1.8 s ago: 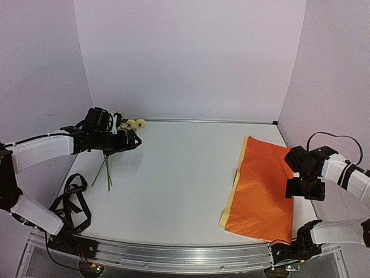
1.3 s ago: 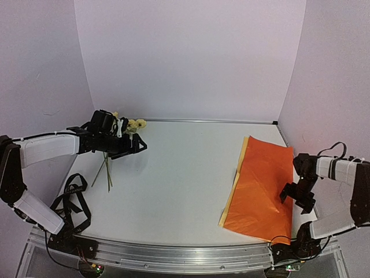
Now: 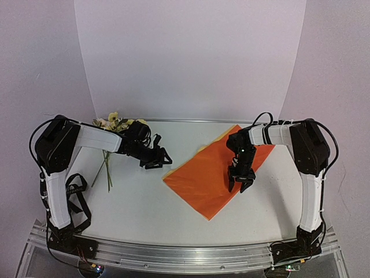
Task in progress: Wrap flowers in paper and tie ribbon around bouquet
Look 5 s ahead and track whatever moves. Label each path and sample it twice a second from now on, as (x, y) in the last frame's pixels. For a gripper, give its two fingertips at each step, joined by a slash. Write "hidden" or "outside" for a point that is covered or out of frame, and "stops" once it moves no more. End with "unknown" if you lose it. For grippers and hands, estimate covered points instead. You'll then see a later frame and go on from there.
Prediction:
orange and yellow wrapping paper: (216, 171) (216, 171) (216, 171) (212, 170) (197, 166) (183, 161) (188, 161) (190, 165) (192, 169) (193, 173) (199, 182)
left gripper: (162, 167)/(172, 162) (165, 174)/(174, 171) (164, 178)/(174, 175) (162, 177)/(168, 175) (160, 166)/(162, 164) (170, 169)/(171, 167) (192, 195)/(195, 193) (199, 204)/(202, 201) (201, 206)/(203, 203) (203, 208)/(205, 205) (185, 177)/(187, 174)
right gripper: (230, 192)/(241, 192) (230, 192)/(241, 192) (230, 192)/(241, 192) (224, 188)/(239, 189) (214, 178)/(232, 182) (219, 173)/(236, 179) (235, 171)/(253, 180) (230, 162)/(247, 172) (228, 165)/(238, 171) (226, 168)/(230, 171) (244, 187)/(246, 190)

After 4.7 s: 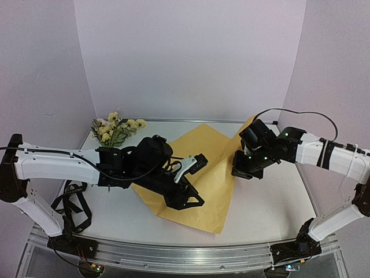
orange and yellow wrapping paper: (195, 177) (198, 184) (195, 183) (195, 178) (194, 176) (194, 174) (194, 175) stops
left gripper: (202, 205)/(204, 202) (178, 176)/(180, 173) (166, 178)/(169, 176) (163, 166)/(166, 164) (163, 162)/(166, 160) (163, 162)/(165, 160) (162, 161)/(164, 159) (156, 158)/(160, 156) (125, 140)/(136, 135) (95, 154)/(108, 150) (102, 157)/(114, 154)
right gripper: (232, 173)/(234, 175) (246, 192)/(248, 194) (245, 198)/(248, 201) (240, 201)/(242, 204) (235, 202)/(238, 205) (227, 202)/(231, 205) (226, 204)/(230, 207) (225, 202)/(237, 208) (230, 195)/(251, 203) stops

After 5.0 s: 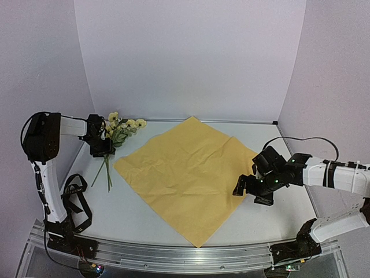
orange and yellow wrapping paper: (192, 176) (192, 176) (192, 176) (192, 176) (192, 176) (192, 176) (190, 178) (187, 181) (184, 183) stops
yellow flower bunch: (114, 139) (114, 133) (113, 127) (168, 104) (193, 129) (194, 134) (194, 139) (191, 142) stops
left gripper: (102, 157)/(114, 154) (104, 150)/(112, 148) (107, 142)/(110, 141) (162, 122)/(165, 120) (188, 146)/(192, 145) (189, 153)/(193, 151) (188, 155)/(192, 154) (185, 156)/(190, 154) (180, 159)/(190, 156) (164, 156)/(182, 150) (140, 162)/(159, 154)
right gripper: (233, 195)/(254, 203) (234, 194)/(256, 202) (236, 193)/(257, 201) (245, 192)/(265, 200) (250, 195)/(271, 204) (249, 199)/(270, 207) (248, 200)/(269, 209) (246, 200)/(267, 209) (244, 200)/(265, 209) (232, 213)/(248, 221) (223, 239)/(234, 240)

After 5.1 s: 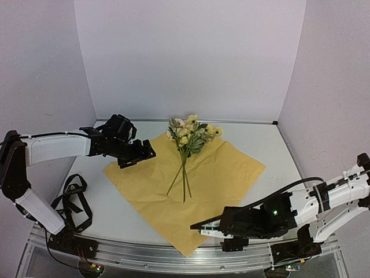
orange and yellow wrapping paper: (184, 183) (184, 183) (184, 183) (184, 183) (184, 183) (184, 183) (184, 182) (184, 178) (184, 173) (184, 169) (184, 168)
left gripper: (136, 164)/(156, 155) (127, 161)/(146, 151) (126, 164)/(145, 154) (127, 165)/(146, 156) (127, 165)/(145, 155) (126, 164)/(145, 155) (126, 163)/(145, 154) (127, 158)/(145, 149) (130, 159)/(147, 151) (138, 164)/(152, 158) (154, 180)/(163, 177)
right gripper: (222, 243)/(233, 242) (200, 225)/(218, 220) (197, 229)/(215, 225) (193, 231)/(212, 227) (190, 233)/(209, 229) (188, 238)/(204, 234) (189, 238)/(194, 236) (185, 217)/(188, 217) (182, 187)/(185, 188) (180, 155)/(183, 157) (180, 156)/(183, 157)

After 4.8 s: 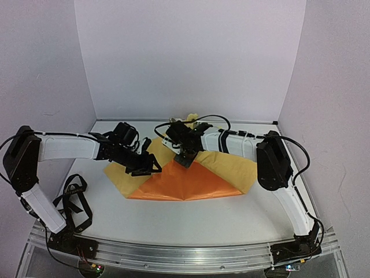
left gripper: (151, 174)/(161, 171) (158, 186)/(165, 184) (158, 187)/(164, 185) (157, 188)/(163, 186) (157, 189)/(162, 187) (155, 188)/(160, 186) (155, 187)/(159, 185) (154, 187)/(159, 185) (162, 183)/(166, 181) (169, 184)/(172, 183) (167, 196)/(170, 195)
right gripper: (179, 156)/(182, 158) (182, 155)/(184, 156) (192, 150)/(199, 158) (200, 176)/(204, 180) (200, 187)/(203, 189) (209, 192)/(212, 195) (225, 192)/(227, 194) (238, 190)/(240, 193) (241, 191)/(244, 194) (242, 190)/(247, 194) (243, 185)/(248, 190)

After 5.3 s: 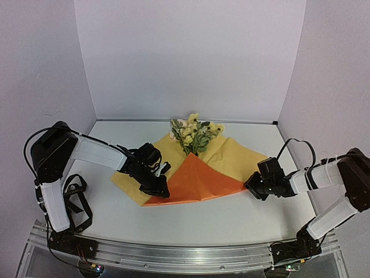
orange and yellow wrapping paper: (190, 169) (191, 169) (195, 174) (196, 176) (195, 176) (193, 176) (191, 175) (189, 175) (189, 175) (193, 176) (195, 177)
yellow flower bunch: (194, 143) (195, 143) (199, 147) (201, 148) (201, 149) (201, 149) (202, 150) (203, 151) (203, 151) stops
left gripper: (166, 197)/(169, 196) (167, 197)/(170, 196) (173, 192)/(176, 191) (195, 189)/(198, 187) (203, 200)/(206, 197) (209, 208)/(213, 205) (209, 209)/(213, 207) (209, 210)/(213, 208) (200, 211)/(203, 209) (179, 211)/(183, 209) (165, 211)/(169, 210)
right gripper: (244, 184)/(248, 189) (246, 189)/(248, 191) (247, 199)/(249, 201) (247, 202)/(249, 204) (246, 201)/(247, 203) (244, 200)/(245, 203) (241, 196)/(242, 199) (239, 191)/(240, 194) (239, 188)/(240, 191) stops

